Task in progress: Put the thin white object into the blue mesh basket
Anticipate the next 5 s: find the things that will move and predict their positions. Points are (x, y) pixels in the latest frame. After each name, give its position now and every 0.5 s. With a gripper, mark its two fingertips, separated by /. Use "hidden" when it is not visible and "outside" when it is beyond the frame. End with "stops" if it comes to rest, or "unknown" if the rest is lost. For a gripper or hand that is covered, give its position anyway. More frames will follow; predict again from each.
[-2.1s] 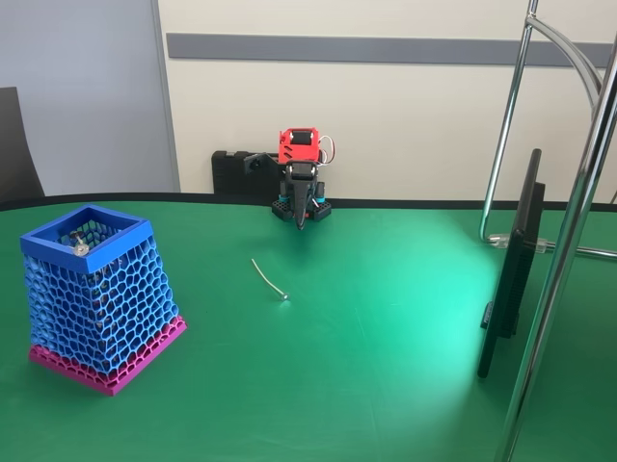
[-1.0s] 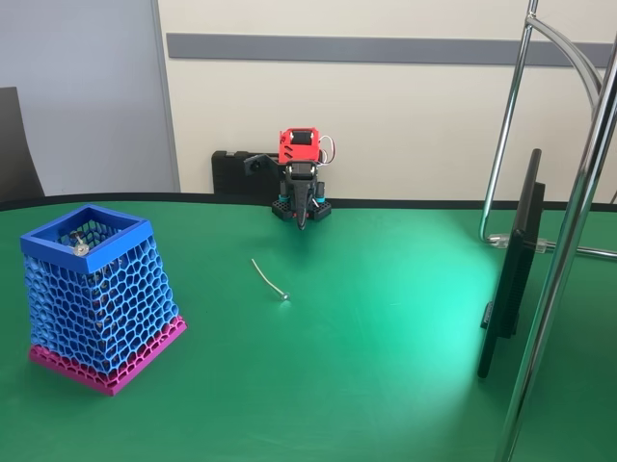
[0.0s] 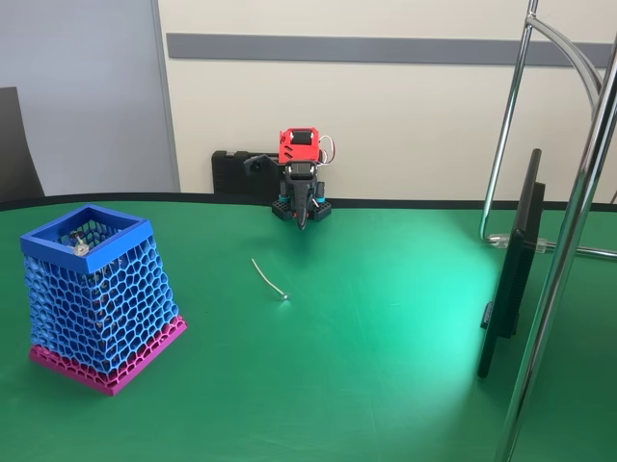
gripper: (301, 231)/(301, 231) (300, 230)/(300, 230) (300, 232)/(300, 232) (294, 244)/(294, 244) (280, 258)/(280, 258) (276, 271)/(274, 271) (277, 281)/(268, 283) (285, 291)/(275, 293) (284, 294)/(274, 296) (285, 295)/(278, 296) (288, 294)/(282, 295)

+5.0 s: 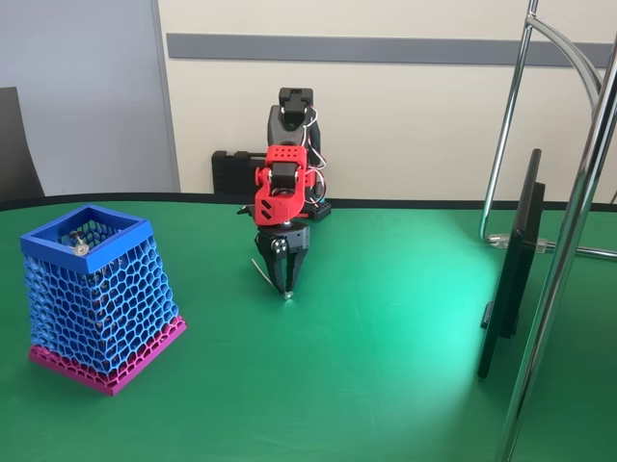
thin white wick with metal tab: (270, 280) (269, 281) (269, 279) (258, 254) (207, 181) (125, 112) (115, 163) (101, 190) (91, 239) (91, 268) (91, 268)
gripper: (288, 294)/(282, 295) (286, 296)/(281, 297) (285, 295)/(283, 296) (283, 273)/(281, 273) (238, 181)/(236, 179) (148, 109)/(147, 106) (125, 151)/(123, 149) (105, 173)/(101, 168) (99, 223)/(81, 208) (148, 181)/(129, 166) (268, 191)/(263, 186)

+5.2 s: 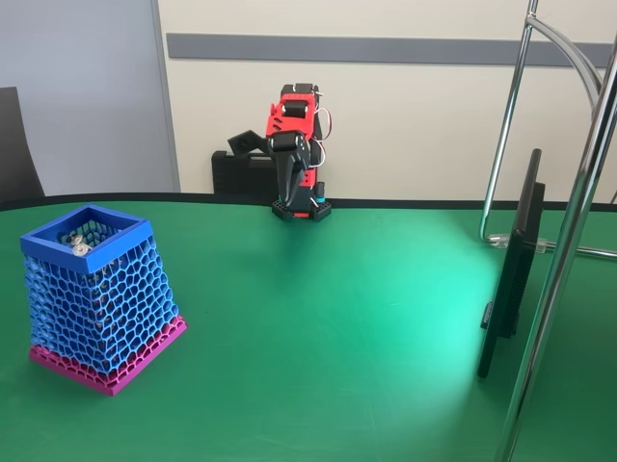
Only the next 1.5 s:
gripper: (285, 206)/(283, 203) (300, 234)/(300, 233) stops

